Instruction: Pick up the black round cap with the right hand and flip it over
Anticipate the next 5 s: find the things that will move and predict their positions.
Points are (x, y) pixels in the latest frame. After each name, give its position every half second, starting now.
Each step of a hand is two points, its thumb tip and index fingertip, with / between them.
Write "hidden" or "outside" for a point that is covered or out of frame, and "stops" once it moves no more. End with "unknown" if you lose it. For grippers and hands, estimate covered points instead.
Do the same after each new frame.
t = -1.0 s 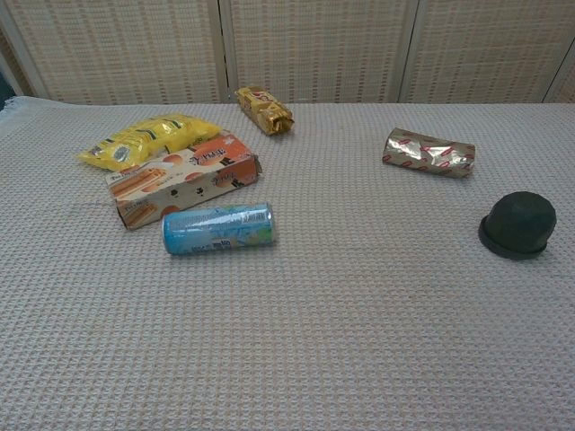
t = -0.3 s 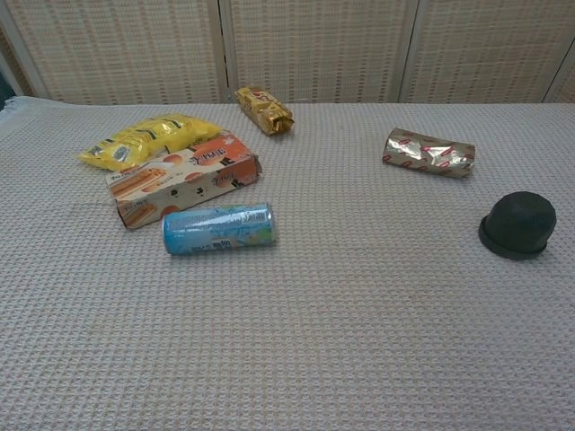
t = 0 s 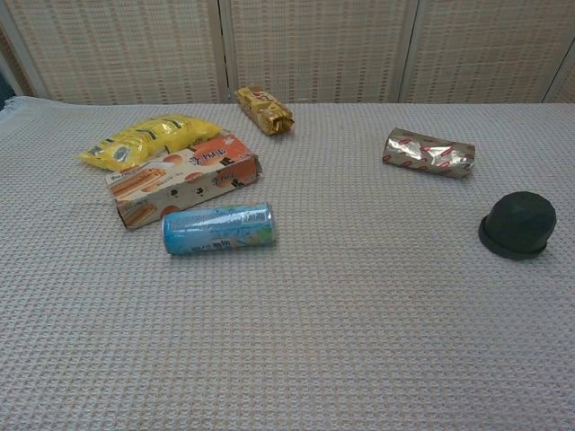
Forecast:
black round cap: (519, 223) (519, 223) (519, 223) (516, 220) (520, 219) (531, 207) (544, 97) hidden (567, 95) (561, 132) (546, 205)
black round base tray: (513, 236) (513, 236) (513, 236) (510, 235) (513, 235) (523, 221) (521, 112) hidden (543, 108) (540, 145) (538, 220)
right robot hand: outside (568, 227)/(528, 161) (537, 248)/(495, 188) (524, 248)/(484, 197) (525, 248)/(489, 206) (533, 236)/(500, 195) (541, 140)/(512, 69) outside (565, 135)/(536, 62) (560, 168)/(530, 106) (548, 234)/(516, 191)

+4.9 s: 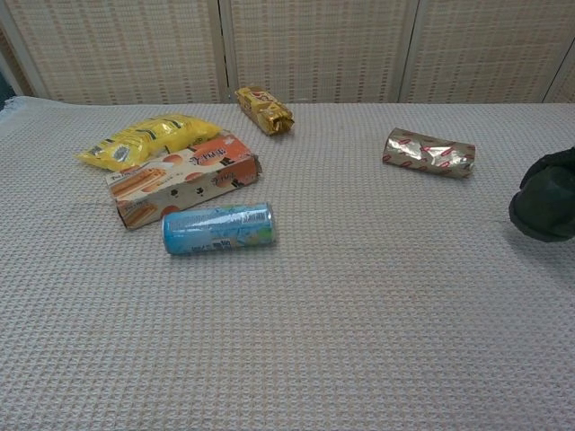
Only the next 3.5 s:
black round cap: (550, 202) (531, 217) (540, 224) (539, 228) (539, 228) (537, 221) (567, 211) hidden
black round base tray: (542, 216) (523, 233) (533, 242) (532, 242) (532, 242) (529, 239) stops
right robot hand: (553, 231)/(520, 187) (532, 245)/(500, 206) (545, 252)/(509, 197) (551, 247)/(504, 187) (556, 239)/(510, 197) (548, 226)/(513, 194) (569, 217)/(554, 182) outside

